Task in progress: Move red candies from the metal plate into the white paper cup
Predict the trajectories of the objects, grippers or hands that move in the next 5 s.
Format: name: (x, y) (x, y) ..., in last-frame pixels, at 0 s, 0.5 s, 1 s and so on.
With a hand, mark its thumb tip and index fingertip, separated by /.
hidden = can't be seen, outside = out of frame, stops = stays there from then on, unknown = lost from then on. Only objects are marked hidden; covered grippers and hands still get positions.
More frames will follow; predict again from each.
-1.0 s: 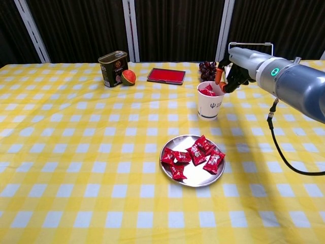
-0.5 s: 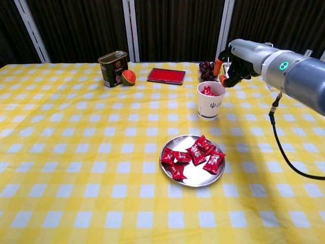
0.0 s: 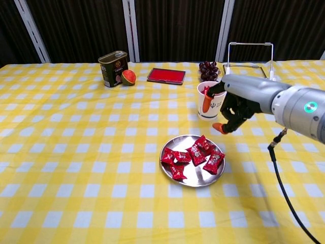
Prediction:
red wrapped candy: (182, 157) (182, 157) (182, 157) (182, 157) (186, 161) (192, 139) (197, 98) (205, 75) (210, 84) (210, 90) (210, 90)
robot hand with orange fingertips: (213, 125)/(205, 112) (212, 160)/(201, 141) (199, 166)/(189, 147) (185, 169)/(177, 151) (183, 165)/(182, 158) (188, 142)/(187, 136) (193, 102)/(193, 96) (202, 79)/(203, 73) (207, 85)/(204, 83) (210, 78)/(206, 72) (204, 107)/(197, 93)

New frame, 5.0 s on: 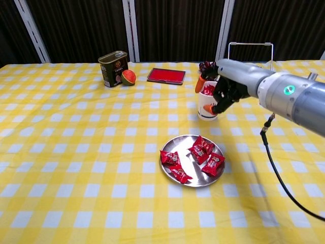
red wrapped candy: (170, 158) (170, 158) (170, 158) (171, 157) (176, 154) (180, 138) (191, 99) (207, 72) (215, 82) (218, 87) (220, 89)
red wrapped candy: (180, 174) (180, 174) (180, 174) (176, 170) (177, 165) (174, 166) stops
robot hand with orange fingertips: (204, 107)/(197, 93) (197, 158)/(187, 139) (184, 167)/(175, 146) (175, 165)/(170, 151) (177, 161)/(175, 151) (179, 145)/(180, 135) (190, 106)/(191, 95) (206, 80)/(208, 69) (212, 87)/(214, 78) (210, 86)/(208, 74) (212, 81)/(206, 64)

